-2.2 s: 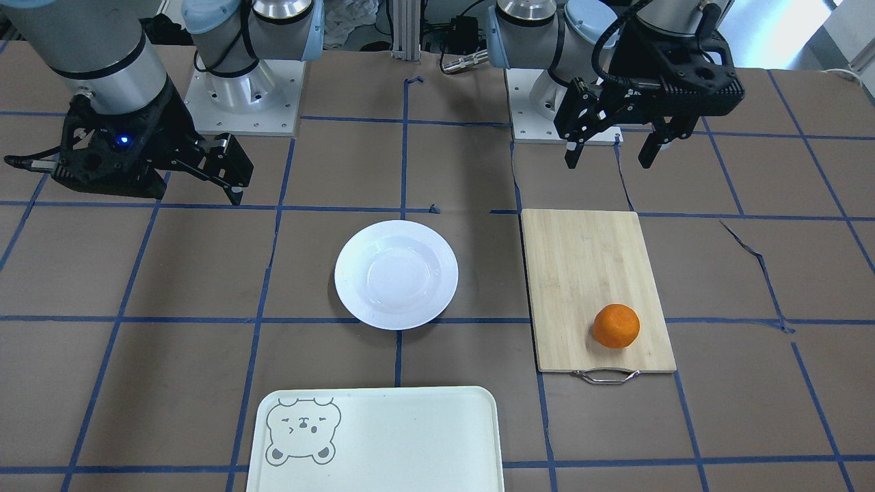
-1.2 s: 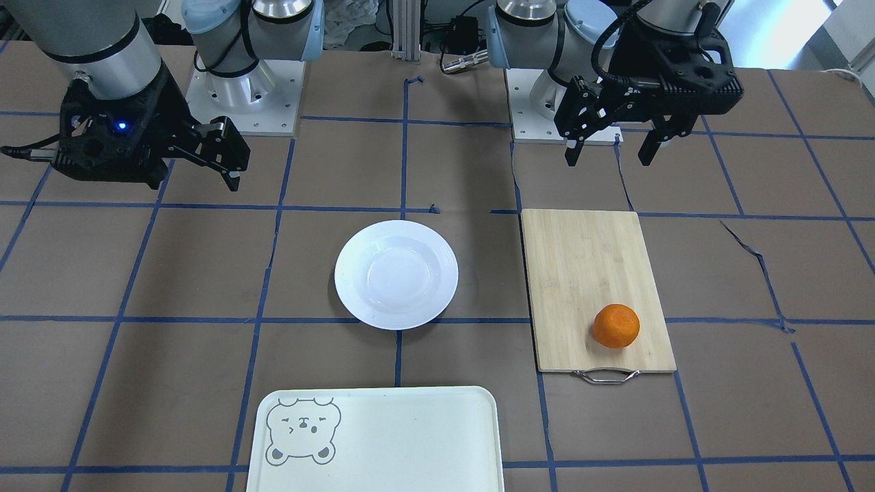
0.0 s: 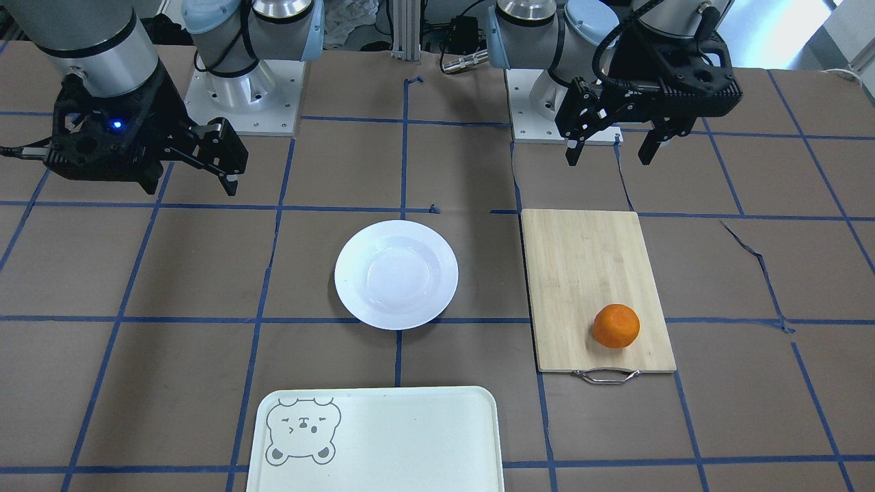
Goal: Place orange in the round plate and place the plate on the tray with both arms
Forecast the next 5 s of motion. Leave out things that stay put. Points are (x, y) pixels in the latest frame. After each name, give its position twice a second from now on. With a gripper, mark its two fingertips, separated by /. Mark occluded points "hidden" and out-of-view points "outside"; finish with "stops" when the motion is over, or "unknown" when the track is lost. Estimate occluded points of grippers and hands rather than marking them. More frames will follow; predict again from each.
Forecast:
orange: (615, 325) (615, 325) (615, 325) (615, 325) (615, 325) (614, 327) (552, 309) (473, 285) (414, 272) (400, 272) (399, 275)
robot's left gripper: (642, 157)/(575, 161) (668, 172)/(604, 178) (680, 254)/(620, 260) (657, 311)/(604, 312) (648, 321)/(599, 320) (642, 324)/(604, 322) (568, 303)/(528, 300) (448, 251)/(410, 256) (422, 245)/(386, 250) (463, 261)/(412, 271) (551, 233)/(492, 241)

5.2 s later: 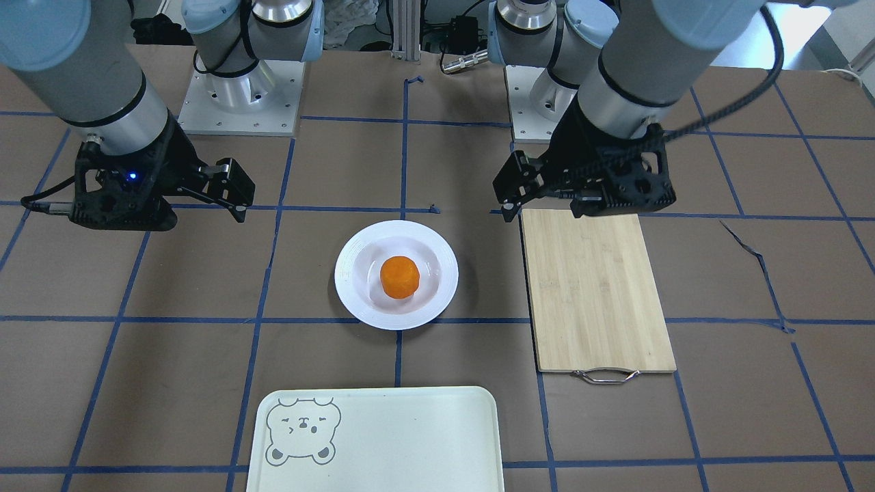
orange: (399, 276) (399, 276) (399, 276) (399, 276) (399, 276) (399, 276) (397, 282) (393, 295) (392, 307) (389, 386) (387, 455)
white round plate: (396, 275) (396, 275) (396, 275) (396, 275) (396, 275) (396, 275) (396, 277) (395, 281) (394, 294) (390, 371) (388, 437)
robot's left gripper: (571, 206)/(508, 212) (583, 166)/(518, 169) (617, 174)/(549, 176) stops
robot's right gripper: (240, 217)/(171, 216) (285, 259)/(227, 262) (329, 282)/(284, 288) (355, 277)/(317, 285) (366, 277)/(335, 283) (369, 276)/(343, 281) (365, 279)/(351, 281) (359, 283)/(356, 283) (355, 308)/(352, 309) (344, 378)/(341, 379) (345, 454)/(342, 454)

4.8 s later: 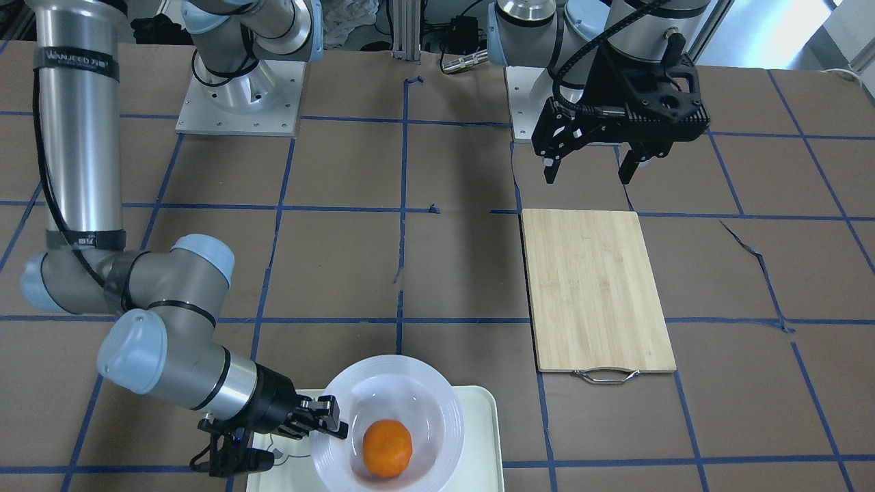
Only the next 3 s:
orange: (387, 447) (387, 468) (391, 475) stops
white round plate: (387, 429) (389, 448) (394, 454) stops
robot's right gripper: (344, 433)/(341, 434) (346, 462)/(342, 463) (339, 459)/(316, 460) (297, 396)/(240, 394) (249, 259)/(181, 253) (235, 208)/(164, 200) (232, 201)/(161, 191)

